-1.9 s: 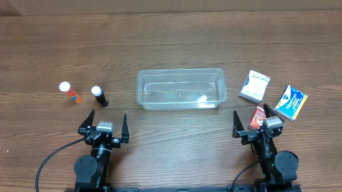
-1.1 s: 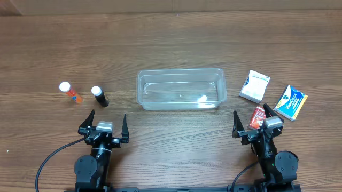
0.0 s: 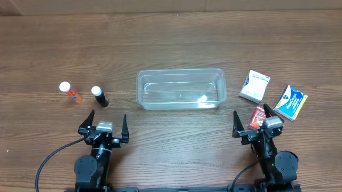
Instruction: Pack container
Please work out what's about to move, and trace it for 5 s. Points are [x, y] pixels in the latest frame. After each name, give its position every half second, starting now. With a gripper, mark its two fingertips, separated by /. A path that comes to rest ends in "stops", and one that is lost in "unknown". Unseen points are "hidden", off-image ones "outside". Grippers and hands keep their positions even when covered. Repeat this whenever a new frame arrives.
dark bottle with white cap: [100, 97] [100, 97] [100, 97] [100, 97] [100, 97] [100, 97] hidden [100, 97] [100, 97] [106, 95] [134, 88]
robot's left gripper: [95, 111]/[124, 115] [95, 111]/[124, 115] [95, 111]/[124, 115] [95, 111]/[124, 115] [97, 111]/[126, 115] [91, 96]/[122, 100] [87, 96]/[118, 94] [87, 97]/[112, 88] [93, 94]/[104, 90] [95, 94]/[102, 92] [139, 59]/[147, 59]
robot's right gripper: [236, 112]/[264, 105] [236, 112]/[264, 105] [236, 112]/[264, 105] [236, 112]/[264, 105] [237, 110]/[265, 104] [239, 92]/[267, 90] [234, 93]/[261, 94] stops

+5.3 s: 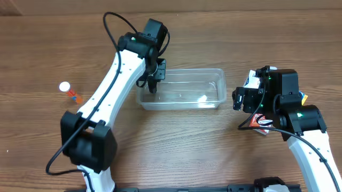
orange tube with white cap: [71, 92] [71, 92] [71, 92] [71, 92] [71, 92] [71, 92] hidden [150, 91] [149, 96] stops
robot's left gripper: [149, 77]/[156, 77] [143, 78]/[152, 77] [139, 71]/[153, 71] [44, 93]/[69, 74] [64, 100]/[80, 89] [70, 97]/[76, 93] [134, 79]/[141, 79] [148, 94]/[154, 94] [144, 97]/[154, 97] [139, 97]/[156, 97] [94, 68]/[126, 60]
robot's right gripper: [234, 95]/[261, 96] [234, 95]/[261, 96] [234, 95]/[261, 96] [234, 95]/[261, 96] [234, 95]/[261, 96] [233, 96]/[260, 97] [233, 96]/[260, 97] [233, 96]/[260, 97] [233, 96]/[260, 97] [233, 96]/[260, 97] [251, 70]/[281, 77]

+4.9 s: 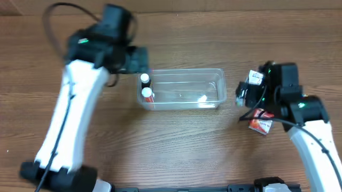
white box: [255, 86] [255, 86] [255, 86] [256, 87] [234, 62] [209, 90] [205, 91] stops
blue and yellow box: [291, 103] [291, 103] [291, 103] [291, 103] [291, 103] [291, 103] [291, 103] [291, 103] [291, 103] [262, 97] [226, 90]
robot's left gripper: [109, 67]/[140, 63] [90, 70]/[122, 62] [90, 70]/[122, 62] [90, 70]/[122, 62] [90, 71]/[122, 62] stops
robot's right gripper: [240, 88]/[268, 92] [250, 73]/[274, 83] [245, 84]/[268, 94] [248, 87]/[264, 93] [224, 64]/[244, 66] [200, 92]/[217, 90] [198, 88]/[223, 85] [296, 61]/[320, 80] [281, 95]/[302, 111] [280, 101]/[295, 112] [275, 78]/[292, 89]

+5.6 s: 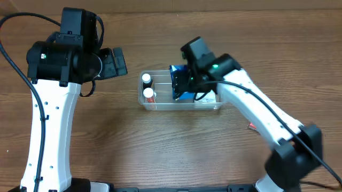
blue and yellow box: [182, 82] [181, 88] [179, 94] stops
red and white box: [261, 119] [261, 119] [261, 119] [261, 119] [260, 119] [252, 115] [219, 96] [206, 89] stops
robot's right gripper: [174, 86]/[193, 85] [173, 95]/[192, 94] [178, 86]/[205, 86] [263, 92]/[288, 106] [250, 113]/[273, 124] [249, 114]/[266, 122] [214, 72]/[233, 74] [198, 88]/[217, 88] [177, 83]/[194, 78] [161, 93]/[177, 89] [168, 93]/[168, 93]

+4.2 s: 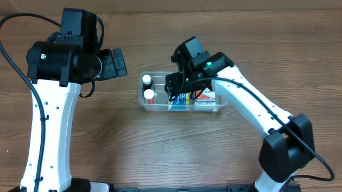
blue and yellow box: [178, 95] [178, 95] [178, 95] [178, 95] [180, 95] [184, 95] stops
robot's left gripper: [89, 74]/[122, 66] [89, 74]/[122, 66] [89, 74]/[122, 66] [89, 74]/[122, 66] [89, 74]/[122, 66] [89, 74]/[122, 66] [89, 75]/[121, 67] [80, 58]/[114, 52] [74, 123]/[104, 112] [78, 137]/[107, 126] [78, 138]/[107, 126]
robot's right gripper: [166, 91]/[182, 86] [165, 96]/[172, 94] [167, 96]/[167, 96] [165, 100]/[166, 100] [169, 98]/[169, 98] [173, 96]/[173, 96] [196, 42]/[218, 42] [263, 41]/[291, 50] [265, 110]/[294, 119] [259, 124]/[289, 132] [245, 107]/[275, 103]

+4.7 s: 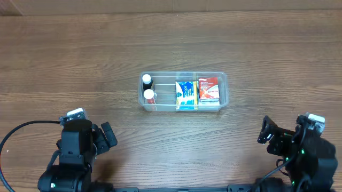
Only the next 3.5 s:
robot's left gripper: [78, 137]/[107, 126] [78, 138]/[107, 126] [78, 138]/[107, 126] [78, 138]/[107, 126] [78, 138]/[107, 126] [83, 115]/[112, 111] [90, 113]/[119, 114] [90, 113]/[119, 114]
robot's right gripper: [265, 118]/[296, 125] [234, 113]/[263, 104] stops

